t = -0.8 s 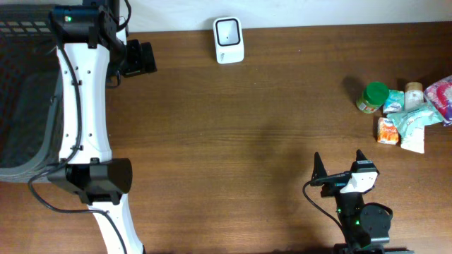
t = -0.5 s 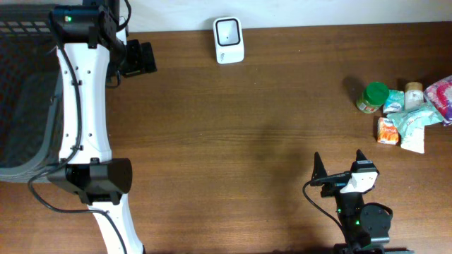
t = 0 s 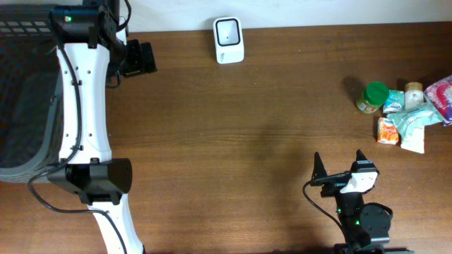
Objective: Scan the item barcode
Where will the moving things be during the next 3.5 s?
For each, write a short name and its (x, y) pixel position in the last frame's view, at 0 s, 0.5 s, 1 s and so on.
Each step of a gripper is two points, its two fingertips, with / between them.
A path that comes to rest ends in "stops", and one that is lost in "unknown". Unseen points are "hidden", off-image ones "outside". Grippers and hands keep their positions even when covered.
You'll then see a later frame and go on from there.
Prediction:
left gripper: (136, 41)/(150, 44) (93, 85)/(113, 79) (111, 122)/(146, 122) (117, 148)/(160, 151) (109, 158)/(151, 157) stops

